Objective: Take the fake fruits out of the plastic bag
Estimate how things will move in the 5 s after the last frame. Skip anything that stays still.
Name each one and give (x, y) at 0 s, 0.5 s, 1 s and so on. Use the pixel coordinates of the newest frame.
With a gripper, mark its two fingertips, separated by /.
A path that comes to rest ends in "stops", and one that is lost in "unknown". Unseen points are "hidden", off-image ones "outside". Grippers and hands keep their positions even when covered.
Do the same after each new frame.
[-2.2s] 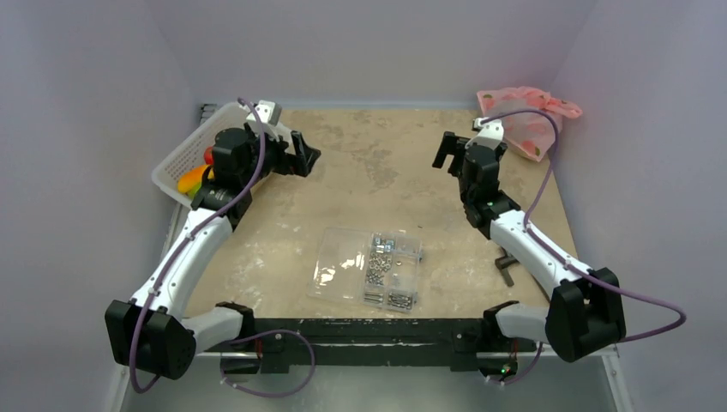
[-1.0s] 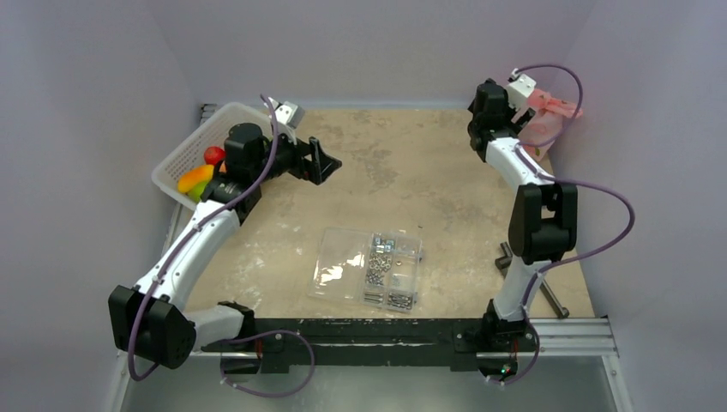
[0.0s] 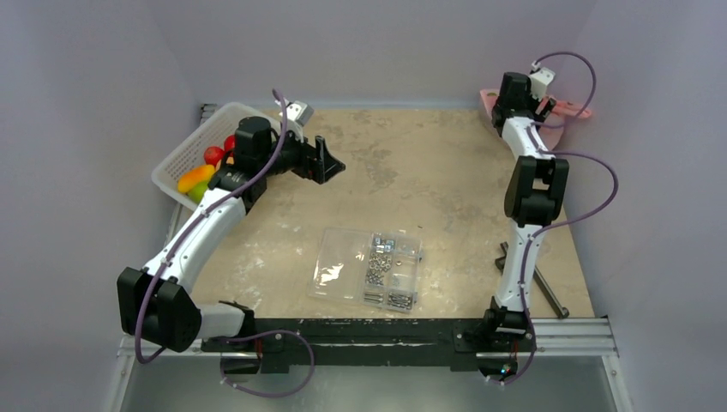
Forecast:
pink plastic bag: (530, 117) (519, 117) (496, 122) (443, 134) (390, 155) (351, 179) (334, 189) (333, 188) (332, 191) (332, 198) (338, 201)
robot's left gripper: (321, 153)/(344, 166) (322, 155)/(345, 167) (320, 155)/(343, 168) (318, 155)/(342, 168) (309, 152)/(335, 165) (299, 149)/(328, 160) (312, 163)/(335, 170) (322, 167)/(331, 170) (308, 165)/(333, 171) (328, 170)/(340, 172) (336, 174)/(346, 177)
robot's right gripper: (520, 108)/(542, 122) (522, 117)/(524, 118) (487, 122)/(489, 123) (423, 145)/(424, 145) (356, 182)/(357, 181) (351, 213)/(352, 212) (352, 213)/(353, 212) (351, 207)/(353, 206) (354, 218)/(355, 217) (353, 220)/(354, 220) (357, 218)/(359, 217)

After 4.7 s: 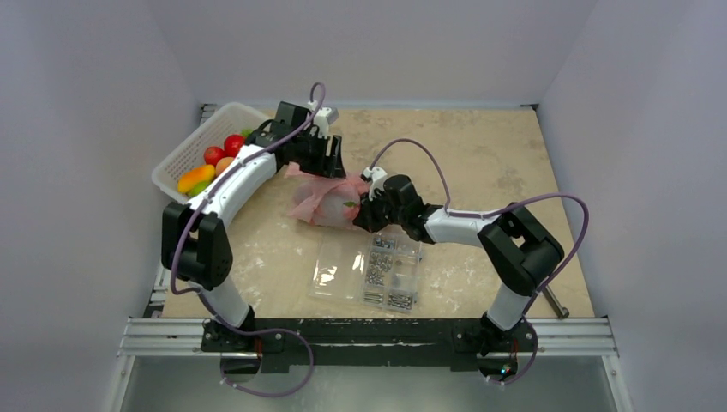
pink plastic bag: (332, 199) (343, 203) (353, 209) (352, 211) (351, 213) (351, 213) (353, 211) (354, 204) (354, 188) (353, 174) (362, 169)
robot's left gripper: (329, 172)/(345, 176) (341, 178)/(349, 180) (345, 182)/(354, 185) (343, 183)/(359, 191) (341, 183)/(360, 196) (342, 180)/(358, 195) (351, 193)/(353, 195) (351, 189)/(352, 190) (323, 164)/(324, 165) (310, 155)/(311, 155) (303, 152)/(317, 153)
robot's right gripper: (354, 222)/(355, 221) (355, 200)/(360, 196) (363, 177)/(378, 172) (366, 189)/(380, 184) (370, 195)/(377, 192) (369, 190)/(370, 190) (367, 192)/(376, 188) (369, 186)/(370, 185) (396, 157)/(397, 157) (410, 148)/(411, 149) (403, 127)/(403, 127)

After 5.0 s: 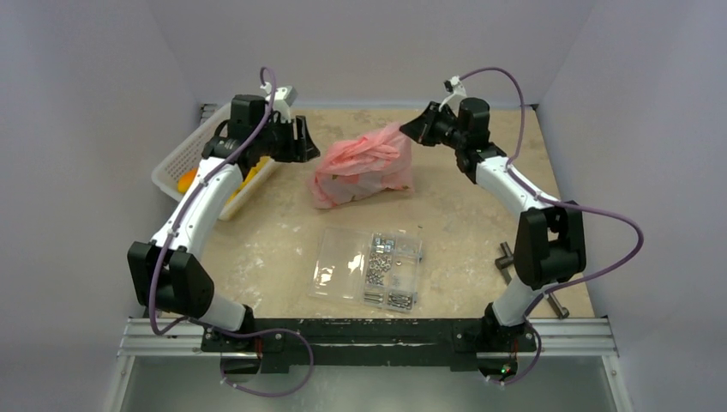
robot's left gripper: (302, 151)/(318, 152) (316, 159)/(337, 166) (330, 170)/(331, 171) (332, 166)/(333, 166) (335, 167)/(336, 167) (335, 166)/(336, 167) (328, 157)/(329, 157) (320, 154)/(321, 154) (324, 156)/(325, 156) (329, 159)/(330, 159) (331, 161)/(333, 161)
robot's right gripper: (402, 128)/(402, 128) (395, 145)/(396, 145) (397, 149)/(401, 149) (384, 155)/(400, 158) (359, 165)/(370, 174) (358, 161)/(361, 165) (382, 142)/(383, 143) (432, 152)/(432, 154) (416, 139)/(433, 144) (394, 148)/(426, 139) (395, 136)/(406, 130)

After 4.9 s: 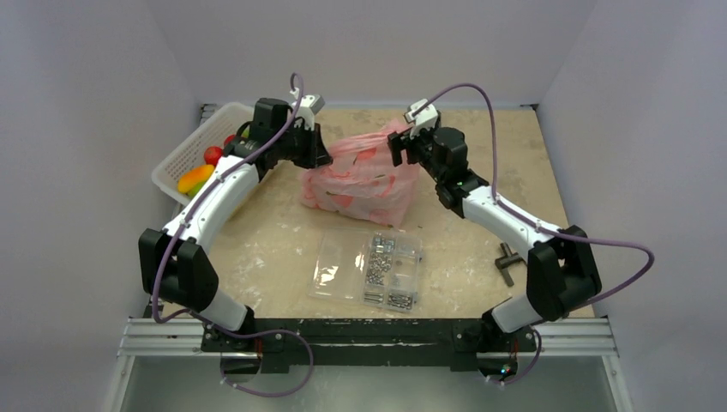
pink plastic bag: (362, 175) (362, 176) (363, 178) (363, 180) (358, 180) (357, 157) (359, 118) (360, 150) (357, 156) (361, 158) (373, 159)
robot's left gripper: (331, 160)/(332, 160) (317, 148)/(342, 159) (344, 140)/(370, 165) (352, 145)/(372, 161) (325, 136)/(326, 136) (303, 90)/(304, 89) (288, 43)/(289, 42) (283, 151)/(308, 141) (271, 195)/(299, 190) (335, 222)/(358, 227) (347, 186)/(373, 188)
robot's right gripper: (389, 141)/(414, 127) (400, 129)/(401, 129) (392, 135)/(393, 134) (389, 134)/(390, 133) (392, 130)/(393, 130) (411, 100)/(412, 100) (420, 56)/(421, 55) (390, 138)/(391, 138) (385, 152)/(386, 152) (383, 170)/(384, 170) (389, 197)/(404, 193)

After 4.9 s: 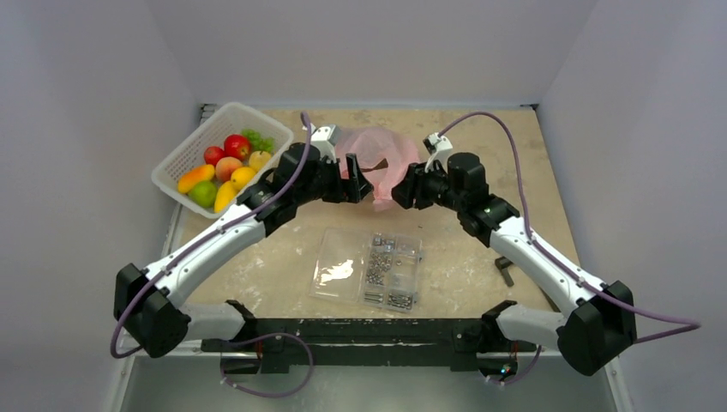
pink plastic bag: (373, 159) (372, 159) (368, 157) (368, 156) (371, 159) (366, 164) (364, 166) (366, 166) (367, 167) (367, 165) (356, 166)
robot's left gripper: (346, 185)/(372, 187) (342, 186)/(367, 185) (340, 186)/(364, 187) (335, 185)/(359, 185) (333, 171)/(351, 168) (320, 189)/(338, 184) (349, 221)/(370, 229) (322, 129)/(356, 155) (318, 171)/(338, 201) (315, 156)/(316, 157) (278, 104)/(279, 104)
robot's right gripper: (389, 192)/(400, 189) (394, 189)/(423, 191) (400, 169)/(432, 174) (380, 167)/(409, 174) (396, 206)/(397, 207) (389, 220)/(392, 219) (386, 214)/(400, 211) (388, 213)/(401, 210) (386, 214)/(395, 211) (388, 212)/(390, 211) (387, 200)/(388, 200)

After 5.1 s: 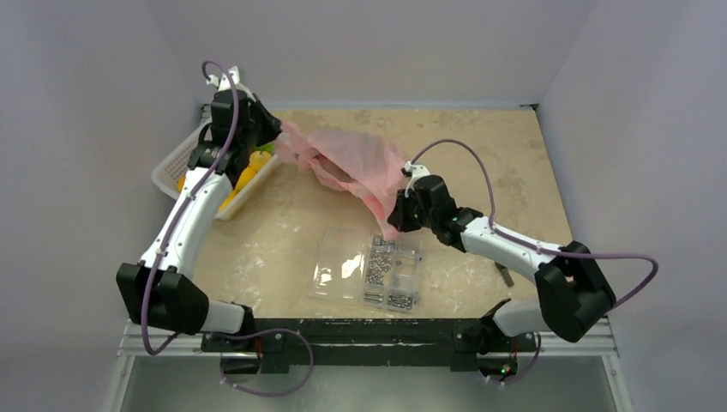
pink plastic bag: (353, 166) (349, 167) (353, 171) (351, 171) (352, 171) (351, 170) (347, 171) (343, 172) (334, 184) (340, 196) (339, 198)
robot's left gripper: (278, 122)/(279, 121) (260, 159)/(292, 157) (328, 193)/(350, 200) (317, 200)/(341, 205) (318, 206)/(342, 210) (334, 213)/(355, 219) (339, 210)/(357, 209) (328, 207)/(352, 205) (371, 212)/(377, 212) (351, 225)/(366, 231) (352, 209)/(358, 210)
robot's right gripper: (388, 219)/(390, 218) (377, 218)/(383, 216) (383, 195)/(413, 183) (349, 181)/(372, 161) (367, 181)/(375, 172) (363, 176)/(364, 175) (359, 158)/(360, 157) (361, 165)/(362, 165) (366, 191)/(395, 184) (382, 196)/(383, 196) (365, 188)/(367, 187)

